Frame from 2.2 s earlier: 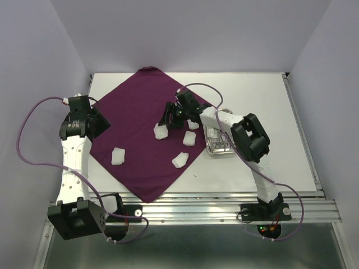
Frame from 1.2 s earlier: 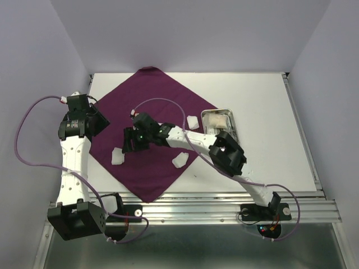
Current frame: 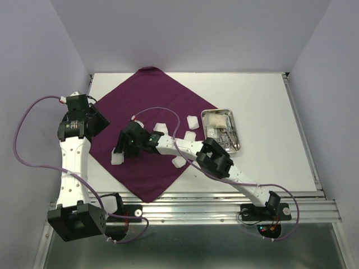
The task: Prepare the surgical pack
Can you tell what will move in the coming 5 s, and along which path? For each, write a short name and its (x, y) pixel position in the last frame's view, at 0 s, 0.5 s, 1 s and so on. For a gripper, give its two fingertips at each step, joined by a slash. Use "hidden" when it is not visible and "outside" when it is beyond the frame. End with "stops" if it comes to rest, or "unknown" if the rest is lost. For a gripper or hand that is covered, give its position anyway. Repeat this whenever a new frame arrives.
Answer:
white gauze pad: (118, 156) (118, 156) (123, 151) (136, 140) (155, 133) (160, 132) stops
right gripper: (114, 152)/(126, 156) (117, 156)/(123, 158) (125, 151)/(127, 152) (137, 139)/(140, 140) (155, 132)/(158, 133) (160, 131)/(163, 132) (162, 129)/(164, 129) (159, 128)/(168, 129) (162, 126)/(173, 127) (162, 129)/(173, 129) (158, 131)/(170, 133)

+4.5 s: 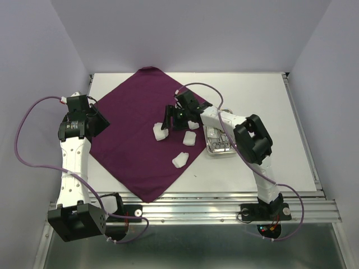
white gauze pad: (160, 132) (160, 132) (159, 132) (160, 129) (167, 118) (201, 117) (212, 129) (212, 134) stops
white gauze pad: (161, 131) (161, 131) (160, 131) (160, 129) (167, 119) (201, 119) (212, 130) (213, 134) stops
right gripper: (162, 129)/(173, 129) (158, 131)/(170, 133) (158, 132)/(167, 133) (160, 130)/(164, 130) (167, 119)/(172, 120) (201, 119)/(204, 121) (212, 129)/(215, 130) (212, 133)/(215, 134) (214, 134)/(219, 136) (216, 132)/(225, 136) (216, 132)/(222, 134)

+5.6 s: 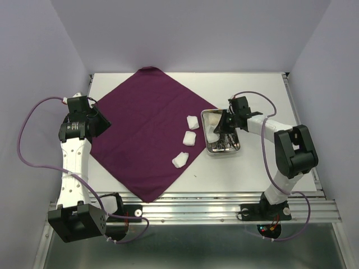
right gripper: (214, 132)/(217, 133) (213, 130)/(216, 131) (211, 125)/(216, 127) (201, 120)/(208, 122) (184, 129)/(191, 130) (185, 141)/(192, 141) (181, 150)/(189, 150) (178, 157)/(188, 158) (178, 158)/(188, 159) (179, 159)/(188, 160) (177, 157)/(185, 157)

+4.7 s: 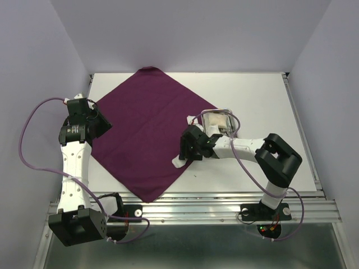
white gauze pad: (180, 160) (176, 156) (172, 151) (169, 147) (169, 147) (169, 147) (169, 147) (168, 147) (168, 147) (168, 144) (174, 140)
right gripper: (179, 159)/(188, 160) (176, 156)/(183, 155) (172, 152)/(178, 151) (169, 149)/(174, 147) (170, 147)/(177, 145) (170, 147)/(177, 146) (169, 148)/(176, 148) (169, 150)/(175, 150) (169, 150)/(173, 151) (171, 148)/(173, 148) (176, 143)/(179, 144)

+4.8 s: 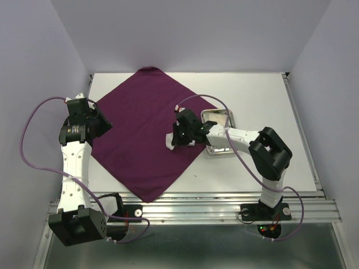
white gauze pad: (171, 141) (180, 138) (190, 134) stops
right gripper: (172, 145)/(175, 145) (181, 141)/(184, 142) (191, 138)/(194, 138) (191, 139)/(194, 139) (189, 140)/(197, 140) (187, 139)/(200, 138) (190, 136)/(201, 135) (195, 135)/(199, 135) (190, 138)/(195, 138) (191, 129)/(196, 129) (188, 119)/(196, 118)

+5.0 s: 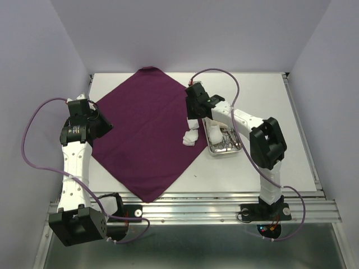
white gauze pad: (193, 122) (193, 122) (193, 122) (193, 120) (193, 117) (193, 124) (192, 132) (191, 135) stops
right gripper: (188, 119)/(196, 118) (184, 126)/(196, 123) (185, 127)/(195, 124) (186, 124)/(194, 122) (188, 120)/(195, 119) (187, 127)/(194, 126) (186, 134)/(193, 134) (185, 138)/(193, 137) (184, 141)/(193, 140) (186, 136)/(196, 137) (190, 137)/(200, 139)

